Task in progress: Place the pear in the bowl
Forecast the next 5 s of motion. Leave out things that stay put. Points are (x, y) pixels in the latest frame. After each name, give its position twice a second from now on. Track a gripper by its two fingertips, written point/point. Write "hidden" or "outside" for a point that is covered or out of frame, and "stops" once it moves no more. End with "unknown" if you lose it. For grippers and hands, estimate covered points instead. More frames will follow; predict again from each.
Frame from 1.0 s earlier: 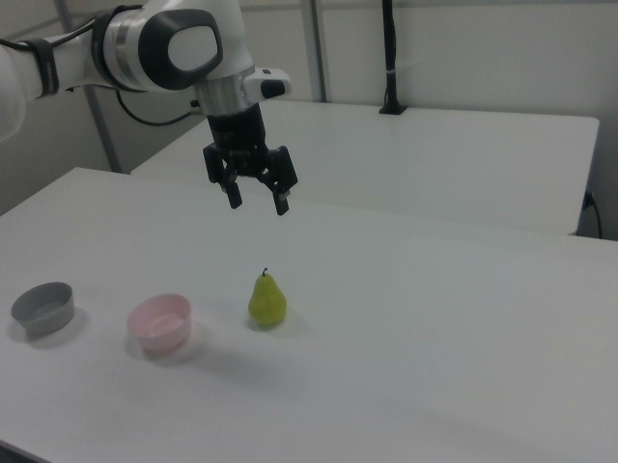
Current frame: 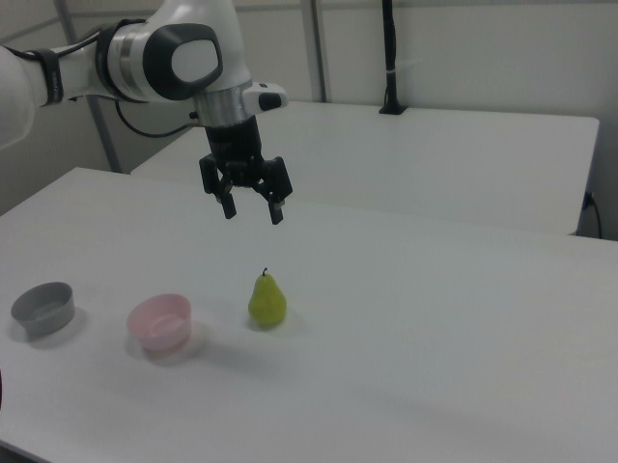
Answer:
green pear: (267, 301) (267, 301) (268, 301) (268, 301) (262, 279) (253, 249) (242, 221) (194, 221) (169, 249) (149, 277) (150, 296)
gripper: (278, 220)/(235, 216) (264, 229)/(222, 225) (281, 279)/(240, 278) (288, 300)/(252, 300) (284, 301)/(257, 301) (283, 262)/(255, 263) (260, 222)/(229, 222) (208, 221)/(177, 223) (164, 239)/(133, 242) (166, 278)/(135, 282) (169, 305)/(139, 309)

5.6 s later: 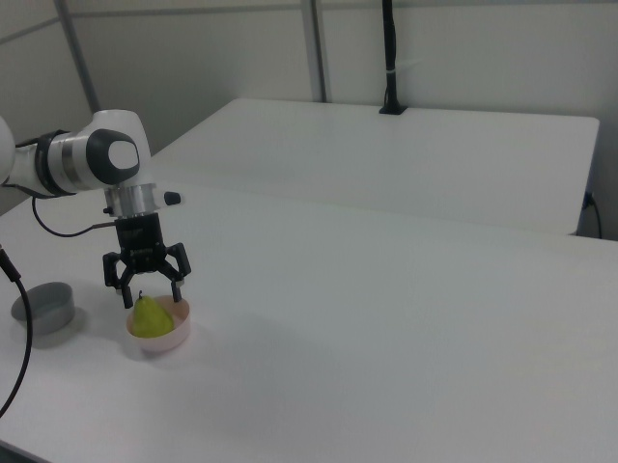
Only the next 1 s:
gripper: (177, 301)/(133, 307) (183, 256)/(141, 261) (214, 209)/(172, 209)

